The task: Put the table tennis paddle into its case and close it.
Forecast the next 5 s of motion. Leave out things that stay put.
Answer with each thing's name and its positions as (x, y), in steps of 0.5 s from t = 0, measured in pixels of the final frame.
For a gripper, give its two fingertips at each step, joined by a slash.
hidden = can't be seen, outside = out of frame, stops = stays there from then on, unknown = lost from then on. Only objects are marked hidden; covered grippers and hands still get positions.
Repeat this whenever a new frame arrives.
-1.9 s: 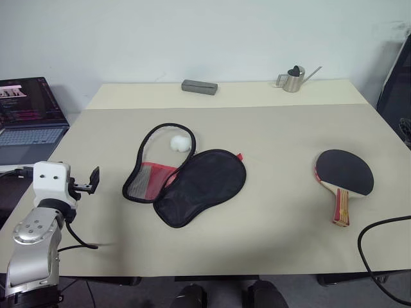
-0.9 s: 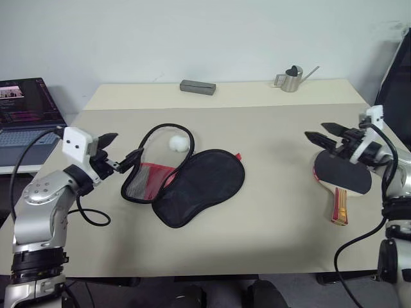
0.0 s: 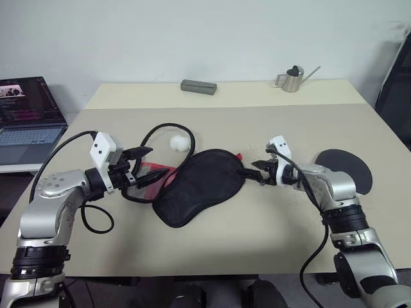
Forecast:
black and red paddle case: (183, 176) (180, 177) (174, 179) (180, 176) (189, 171) (190, 168) stops
left gripper: (153, 149)/(170, 169) (153, 149)/(170, 169) (153, 150)/(170, 169) (155, 154)/(172, 174) (157, 155)/(173, 175) (159, 156)/(175, 176) (162, 157)/(177, 178) (167, 155)/(181, 176) (166, 156)/(179, 177) (163, 156)/(177, 177) (162, 157)/(176, 179)
right gripper: (237, 171)/(251, 163) (228, 177)/(241, 168) (227, 177)/(235, 172) (241, 172)/(242, 168) (246, 155)/(248, 150) (247, 137)/(251, 132) (250, 143)/(257, 136) (241, 172)/(247, 167) (230, 178)/(232, 176) (217, 175)/(218, 173) (219, 180)/(220, 177)

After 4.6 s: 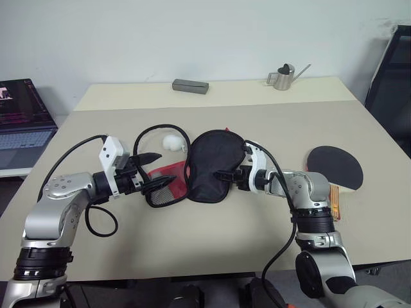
black and red paddle case: (190, 166) (189, 166) (196, 164) (206, 162) (211, 160) (213, 157) (216, 155) (219, 155) stops
white plush zipper charm: (174, 143) (174, 143) (175, 142) (175, 143) (175, 144) (177, 143) (179, 143) (182, 143) stops
left gripper: (162, 155)/(177, 176) (162, 158)/(176, 179) (165, 162)/(179, 183) (169, 161)/(183, 182) (172, 160)/(186, 182) (172, 160)/(186, 182) (173, 160)/(187, 182) (181, 157)/(193, 180) (208, 145)/(216, 173) (227, 148)/(230, 178) (229, 149)/(232, 180)
right gripper: (214, 175)/(215, 173) (220, 181)/(222, 178) (231, 180)/(232, 178) (242, 175)/(243, 172) (250, 170)/(251, 167) (253, 164)/(254, 161) (259, 155)/(264, 151) (277, 153)/(292, 145) (312, 178)/(337, 169) (323, 192)/(350, 188) (321, 197)/(348, 196)

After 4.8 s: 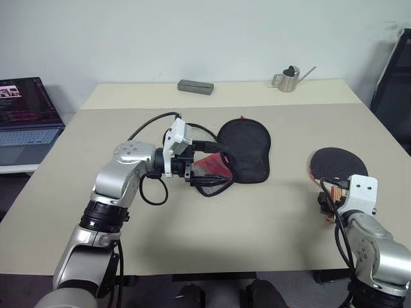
table tennis paddle: (339, 178) (339, 178) (336, 178) (337, 172) (336, 169) (332, 168) (327, 165) (320, 161) (303, 155) (279, 145) (254, 134)
left gripper: (229, 148)/(232, 179) (229, 150)/(231, 180) (227, 151)/(230, 181) (215, 147)/(220, 176) (205, 144)/(212, 171) (203, 142)/(211, 169) (204, 140)/(210, 167) (203, 141)/(209, 168) (192, 140)/(200, 166) (185, 138)/(194, 164) (185, 138)/(194, 164)
right gripper: (320, 194)/(348, 193) (322, 200)/(348, 201) (327, 202)/(345, 202) (331, 193)/(344, 193) (330, 190)/(344, 190) (326, 189)/(339, 189) (321, 184)/(333, 183) (319, 180)/(331, 179) (307, 176)/(319, 174) (284, 168)/(296, 165) (259, 158)/(270, 156)

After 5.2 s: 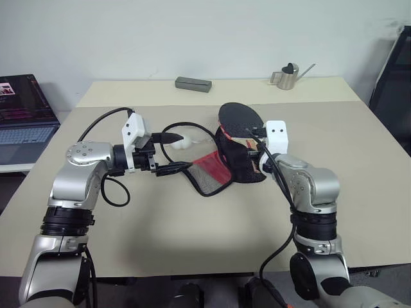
table tennis paddle: (243, 129) (240, 136) (240, 140) (238, 141) (238, 141) (238, 141) (238, 141) (246, 141) stops
black and red paddle case: (218, 155) (216, 155) (214, 155) (213, 155) (213, 155) (213, 155) (213, 155) (221, 155) (230, 149) (244, 145) (247, 147)
left gripper: (184, 138)/(193, 164) (184, 139)/(193, 165) (184, 141)/(193, 166) (184, 141)/(193, 167) (175, 142)/(186, 166) (154, 147)/(170, 167) (139, 155)/(157, 172) (155, 150)/(173, 163) (186, 137)/(203, 152) (217, 126)/(232, 143) (228, 127)/(243, 145)
right gripper: (249, 154)/(259, 152) (243, 158)/(254, 156) (240, 161)/(251, 159) (236, 162)/(252, 160) (236, 155)/(259, 149) (249, 140)/(272, 128) (260, 146)/(274, 126) (266, 143)/(278, 117) (273, 147)/(285, 122) (280, 148)/(295, 125) (280, 145)/(298, 129)

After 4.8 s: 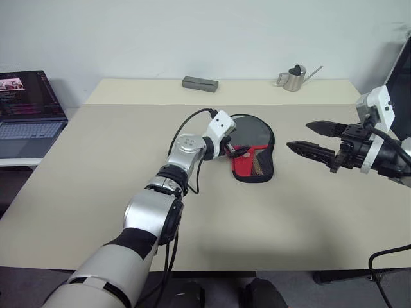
table tennis paddle: (246, 141) (246, 141) (242, 141) (242, 141) (242, 141) (237, 141) (236, 141) (236, 142) (232, 157) (230, 174) (232, 188)
black and red paddle case: (249, 147) (245, 147) (243, 147) (242, 147) (241, 147) (236, 147) (235, 146) (235, 148) (232, 163) (229, 182) (231, 197)
white plush zipper charm: hidden hidden (183, 142) (182, 142) (182, 142) (175, 143) (175, 143) (175, 143) (176, 143) (183, 142) (189, 150)
left gripper: (236, 130)/(250, 148) (218, 122)/(232, 141) (198, 127)/(211, 150) (183, 124)/(197, 147) (172, 123)/(187, 144) (175, 124)/(189, 146) (174, 123)/(189, 145) (162, 155)/(174, 176) (166, 166)/(177, 191) (171, 171)/(180, 196) (182, 183)/(187, 211)
right gripper: (286, 144)/(305, 124) (271, 147)/(288, 137) (263, 145)/(280, 141) (256, 150)/(272, 145) (250, 153)/(266, 148) (244, 154)/(258, 150) (245, 155)/(250, 152) (244, 157)/(247, 154) (242, 172)/(244, 169) (241, 191)/(242, 188) (240, 208)/(242, 205)

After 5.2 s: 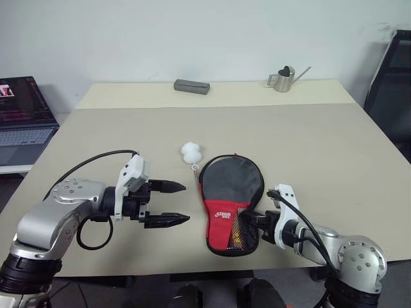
table tennis paddle: (232, 194) (234, 203) stops
black and red paddle case: (231, 203) (234, 213) stops
left gripper: (186, 188)/(190, 218) (189, 188)/(192, 218) (190, 188)/(193, 218) (190, 187)/(194, 217) (190, 184)/(195, 212) (169, 153)/(184, 175) (161, 148)/(179, 167) (161, 148)/(179, 167) (162, 148)/(177, 168) (162, 150)/(176, 171) (152, 139)/(168, 158)
right gripper: (240, 216)/(241, 212) (243, 224)/(245, 221) (240, 228)/(241, 225) (249, 218)/(253, 215) (250, 217)/(269, 206) (232, 178)/(248, 160) (218, 191)/(229, 163) (216, 194)/(225, 166) (217, 189)/(225, 163) (218, 191)/(224, 164) (216, 203)/(223, 178)

